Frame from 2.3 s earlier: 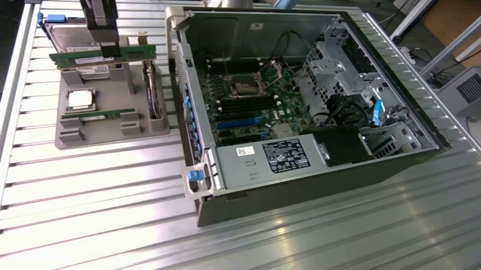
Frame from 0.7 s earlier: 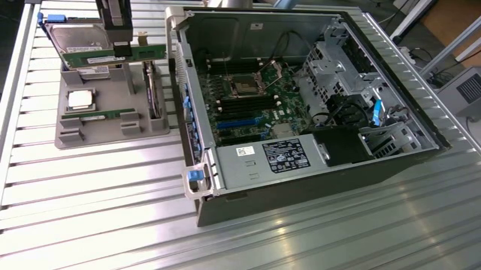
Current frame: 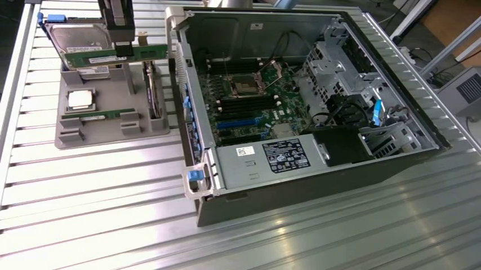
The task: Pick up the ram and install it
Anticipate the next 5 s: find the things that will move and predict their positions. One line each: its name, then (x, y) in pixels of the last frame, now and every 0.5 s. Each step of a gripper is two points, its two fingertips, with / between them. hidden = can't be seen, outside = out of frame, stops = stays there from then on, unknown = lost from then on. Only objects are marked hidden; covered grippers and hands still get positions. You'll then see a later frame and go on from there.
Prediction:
green RAM stick: (119, 56) (122, 56) (125, 56) (128, 56) (130, 56) (133, 56) (136, 56) (139, 56) (142, 56) (145, 55) (149, 55)
gripper: (124, 50)/(124, 52) (127, 50)/(128, 52) (130, 50)/(131, 52) (133, 50)/(133, 52) (135, 50)/(135, 52) (138, 50)/(138, 51) (140, 50)/(141, 51) (144, 50)/(144, 51) (146, 50)/(147, 51) (150, 49)/(150, 51) (153, 49)/(154, 51)

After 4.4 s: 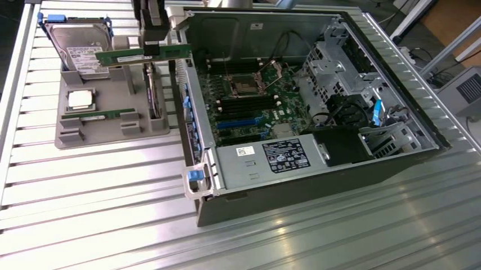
green RAM stick: (144, 56) (148, 55) (152, 55) (155, 55) (159, 55) (162, 55) (167, 55) (171, 54) (175, 54) (180, 54) (185, 54)
gripper: (149, 50)/(149, 51) (153, 49)/(153, 51) (156, 49)/(156, 51) (160, 49)/(161, 51) (164, 49)/(165, 51) (168, 49)/(168, 51) (171, 49)/(172, 50) (174, 49)/(174, 50) (178, 49)/(179, 50) (183, 49)/(184, 50) (187, 48)/(188, 50)

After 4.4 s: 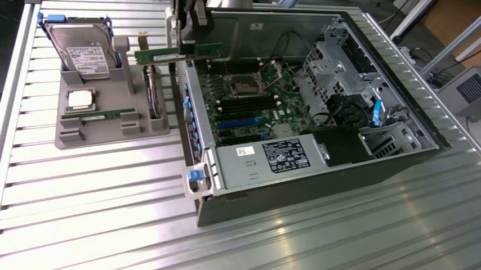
green RAM stick: (179, 54) (184, 54) (189, 54) (194, 53) (199, 53) (203, 53) (207, 53) (210, 53) (214, 53) (217, 52) (220, 52)
gripper: (183, 49)/(183, 50) (186, 48)/(187, 50) (193, 48)/(193, 50) (199, 48)/(199, 50) (203, 48)/(204, 49) (206, 48)/(207, 49) (211, 48)/(212, 49) (215, 48)/(215, 49) (218, 48)/(218, 49) (222, 48)/(222, 49) (224, 47)/(224, 49)

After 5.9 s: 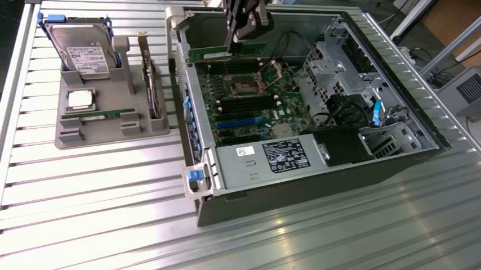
green RAM stick: (227, 52) (232, 52) (237, 52) (243, 52) (249, 52) (254, 52) (259, 52) (264, 52) (269, 52) (275, 52) (280, 52)
gripper: (230, 47)/(231, 49) (235, 47)/(235, 49) (241, 47)/(242, 48) (247, 47)/(247, 48) (253, 47)/(254, 48) (258, 47)/(259, 48) (262, 46)/(263, 48) (268, 46)/(269, 48) (274, 46)/(275, 47) (280, 46)/(281, 47) (284, 46)/(285, 47)

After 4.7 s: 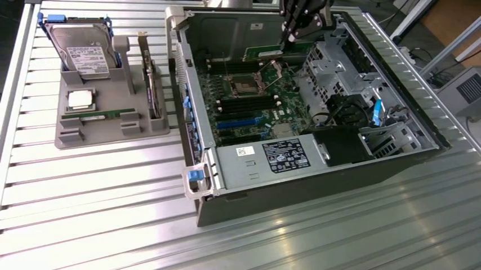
green RAM stick: (278, 52) (281, 52) (283, 52) (284, 52) (285, 51) (287, 51) (289, 51) stops
gripper: (282, 46)/(283, 47) (286, 46)/(287, 47) (288, 46)/(289, 47) (289, 46)/(290, 47) (290, 46)/(291, 47) (291, 46)/(292, 47) (293, 46)/(294, 47) stops

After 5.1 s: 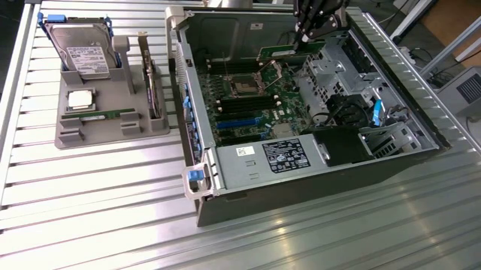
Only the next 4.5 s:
green RAM stick: (292, 51) (290, 52) (288, 54) (287, 55) (286, 56) (286, 57) (285, 58) stops
gripper: (296, 46)/(297, 47) (296, 47)/(297, 48) (294, 48)/(294, 49) (293, 50)/(294, 51) (292, 51)/(293, 52) (292, 52)/(293, 53) (291, 53)/(292, 54) stops

